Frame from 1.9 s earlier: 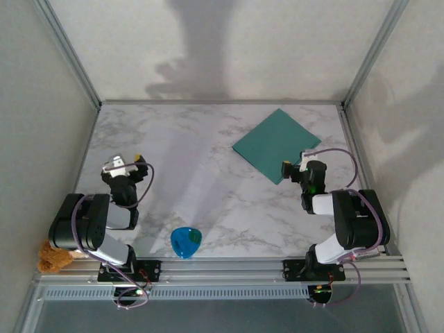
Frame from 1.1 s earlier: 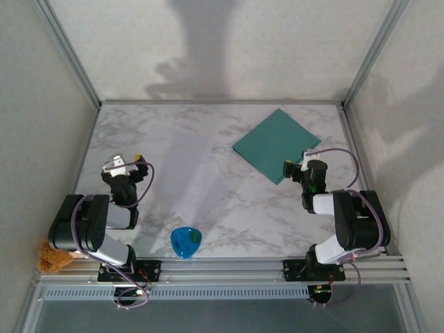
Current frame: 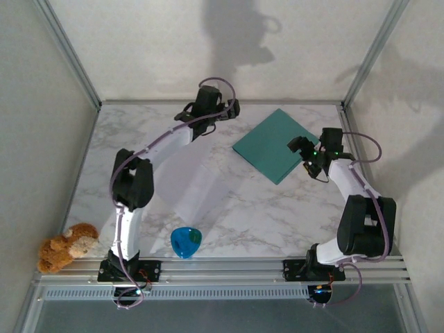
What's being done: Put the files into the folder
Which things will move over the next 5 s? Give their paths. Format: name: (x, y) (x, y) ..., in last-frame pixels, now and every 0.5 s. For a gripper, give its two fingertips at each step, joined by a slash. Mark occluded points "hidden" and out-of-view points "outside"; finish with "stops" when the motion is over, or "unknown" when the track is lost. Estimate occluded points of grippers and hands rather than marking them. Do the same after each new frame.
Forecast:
green folder: (277, 146) (277, 146) (277, 146) (277, 146) (276, 146) (275, 145) (273, 146) (274, 149) (281, 157) (291, 164) (296, 166)
robot's left gripper: (213, 108)/(235, 105) (230, 132)/(248, 129) (233, 138)/(249, 135) (234, 140)/(250, 137) (236, 141)/(251, 138) (236, 143)/(250, 140) (234, 148)/(248, 144) (236, 159)/(250, 155) (242, 175)/(256, 172) (249, 188)/(264, 184) (239, 169)/(256, 165)
robot's right gripper: (290, 147)/(303, 166) (286, 149)/(296, 167) (284, 150)/(294, 167) (283, 149)/(293, 165) (282, 148)/(291, 165) (279, 146)/(287, 162) (282, 147)/(287, 155) (288, 154)/(288, 154) (296, 160)/(296, 160) (300, 158)/(300, 158) (292, 147)/(292, 147)

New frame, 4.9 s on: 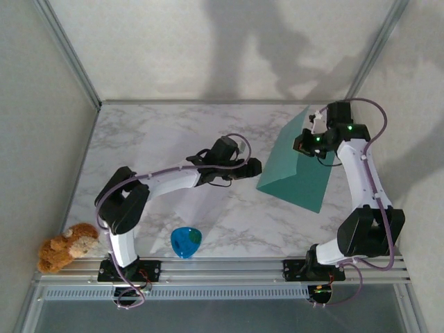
green folder: (296, 166) (293, 167) (291, 169) (288, 167) (279, 165) (273, 164) (270, 166) (268, 165) stops
robot's left gripper: (243, 172)/(260, 169) (226, 167)/(243, 162) (218, 163)/(234, 158) (221, 162)/(238, 156) (228, 153)/(242, 146) (228, 157)/(238, 152) (223, 158)/(228, 155) (216, 163)/(217, 162) (215, 163)/(216, 163) (216, 164)/(219, 162) (212, 167)/(220, 162)
robot's right gripper: (294, 148)/(294, 148) (289, 147)/(289, 147) (272, 150)/(274, 151) (249, 143)/(263, 147) (240, 138)/(253, 148) (252, 134)/(263, 145) (257, 145)/(268, 155) (253, 161)/(265, 170) (251, 165)/(263, 173) (250, 170)/(261, 177) (250, 170)/(261, 177)

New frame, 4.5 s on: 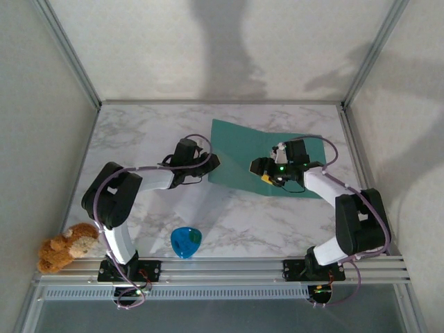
white paper sheet: (189, 186) (189, 186) (189, 186) (189, 186) (189, 186) (189, 186) (189, 186) (179, 182) (172, 180) stops
robot's left gripper: (216, 164)/(219, 161) (212, 167)/(220, 163) (201, 171)/(213, 166) (183, 170)/(198, 164) (172, 182)/(190, 173) (175, 194)/(192, 184) (172, 197)/(189, 188) (158, 193)/(175, 183) (143, 186)/(161, 175) (138, 184)/(155, 172) (139, 190)/(154, 178)
robot's right gripper: (250, 170)/(261, 177) (250, 170)/(261, 177) (245, 163)/(256, 170) (223, 154)/(235, 159) (196, 133)/(208, 137) (196, 147)/(208, 150) (196, 153)/(208, 156) (193, 155)/(205, 158) (185, 159)/(198, 160) (182, 167)/(195, 166) (185, 169)/(197, 168)

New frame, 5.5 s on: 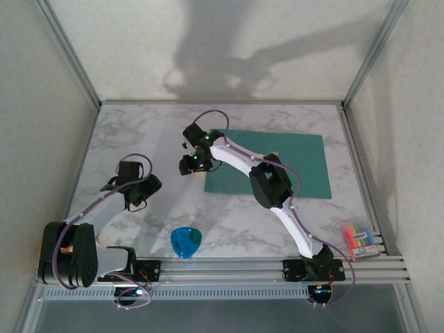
robot's left gripper: (143, 195)/(156, 184) (144, 197)/(157, 187) (144, 197)/(157, 187) (144, 197)/(157, 187) (144, 197)/(158, 185) (145, 196)/(159, 184) (148, 195)/(160, 183) (151, 195)/(162, 183) (153, 194)/(162, 184) (154, 190)/(159, 183) (154, 189)/(159, 183)
robot's right gripper: (185, 173)/(195, 171) (185, 173)/(193, 171) (186, 175)/(194, 174) (184, 177)/(191, 176) (181, 178)/(188, 178) (179, 180)/(185, 180) (178, 180)/(184, 181) (177, 181)/(183, 182) (177, 181)/(183, 182) (177, 175)/(186, 177) (188, 155)/(197, 159)

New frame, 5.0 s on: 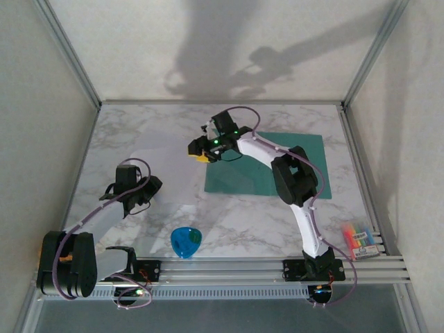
white paper sheet: (166, 175) (167, 172) (170, 168) (173, 164) (176, 160) (178, 158) (178, 155) (178, 153) (181, 152) (185, 151) (187, 147)
robot's left gripper: (154, 189)/(159, 183) (158, 186)/(161, 181) (160, 180)/(163, 175) (161, 171)/(163, 166) (163, 166)/(163, 160) (168, 164)/(168, 158) (170, 165)/(171, 159) (172, 162)/(173, 157) (174, 159)/(174, 154) (177, 158)/(178, 154) (179, 154)/(179, 150)
robot's right gripper: (188, 155)/(196, 159) (198, 157)/(204, 164) (198, 155)/(204, 163) (198, 156)/(204, 166) (198, 153)/(202, 164) (198, 147)/(200, 157) (199, 146)/(200, 153) (199, 146)/(200, 152) (199, 146)/(200, 152) (199, 145)/(200, 152) (200, 143)/(200, 149)

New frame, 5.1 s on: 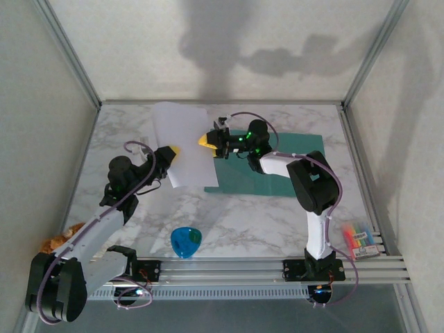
white paper sheet: (187, 146) (187, 145) (187, 147) (193, 155) (218, 157) (228, 142) (234, 142) (244, 145) (253, 142) (257, 140) (258, 141)
robot's left gripper: (178, 153)/(179, 149) (180, 155)/(180, 151) (180, 156)/(181, 149) (172, 161)/(180, 148) (170, 161)/(180, 149) (175, 149)/(185, 138) (183, 142)/(194, 131) (205, 167)/(218, 160) (208, 169)/(222, 163) stops
robot's right gripper: (199, 143)/(199, 148) (198, 145)/(198, 148) (198, 149)/(198, 149) (207, 154)/(207, 154) (230, 157)/(230, 157) (241, 144)/(241, 144) (238, 140)/(238, 140) (254, 143)/(254, 143) (262, 137)/(262, 137) (271, 135)/(271, 135) (266, 143)/(266, 143)

